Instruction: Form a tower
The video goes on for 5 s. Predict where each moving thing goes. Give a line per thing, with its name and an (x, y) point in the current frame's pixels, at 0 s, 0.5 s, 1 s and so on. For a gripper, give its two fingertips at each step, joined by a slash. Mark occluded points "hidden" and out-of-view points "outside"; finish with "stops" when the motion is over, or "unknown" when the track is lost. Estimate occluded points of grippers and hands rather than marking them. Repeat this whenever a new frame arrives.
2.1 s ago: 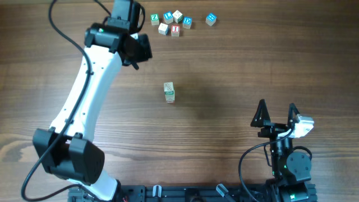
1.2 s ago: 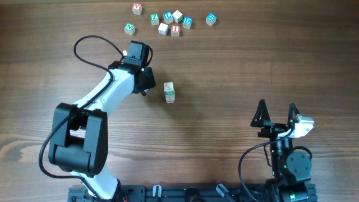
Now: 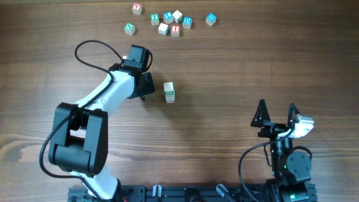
robot's left gripper: (137, 91)/(148, 88) (138, 89)/(147, 88) (138, 90)/(146, 89) (139, 70)/(146, 69) (148, 69)/(156, 69) (163, 78)/(171, 78) (164, 82)/(171, 82) stops

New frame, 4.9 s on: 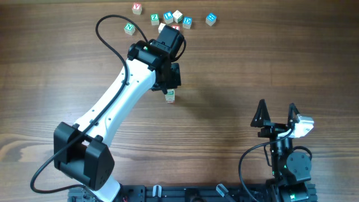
robot's left gripper: (163, 84)/(171, 83) (164, 84)/(171, 83) (163, 84)/(172, 83) (155, 80)/(178, 77) (108, 67)/(133, 54) (105, 67)/(130, 53) stops

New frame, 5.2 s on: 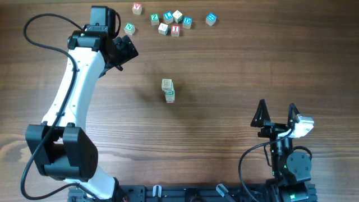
robot's left gripper: (105, 67)/(130, 53) (105, 67)/(130, 53) (105, 67)/(130, 53) (105, 67)/(130, 53) (105, 67)/(130, 53) (105, 67)/(130, 53) (105, 67)/(130, 53) (119, 56)/(141, 42) (150, 74)/(175, 66) (159, 83)/(180, 79) (163, 91)/(182, 89)

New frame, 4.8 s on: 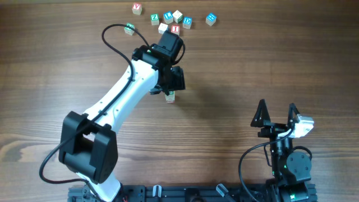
robot's left gripper: (163, 89)/(180, 86) (162, 92)/(178, 90) (162, 93)/(177, 92) (161, 92)/(178, 91) (159, 90)/(177, 89) (165, 90)/(173, 89) (161, 90)/(177, 89) (154, 76)/(181, 73) (118, 69)/(143, 61) (132, 73)/(132, 73) (149, 82)/(149, 82)

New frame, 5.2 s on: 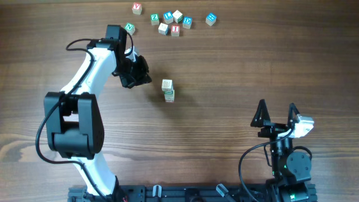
robot's left gripper: (151, 81)/(151, 81) (156, 84)/(156, 84) (161, 86)/(161, 86) (165, 88)/(165, 88) (145, 91)/(163, 82) (138, 91)/(160, 81) (137, 91)/(160, 81) (118, 70)/(146, 61) (84, 111)/(118, 108) (86, 124)/(117, 127) (79, 98)/(111, 110)

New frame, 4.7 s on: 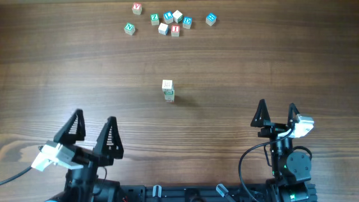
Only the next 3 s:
robot's left gripper: (80, 107)/(111, 114) (88, 98)/(117, 108) (105, 102)/(131, 104) (108, 108)/(133, 107) stops

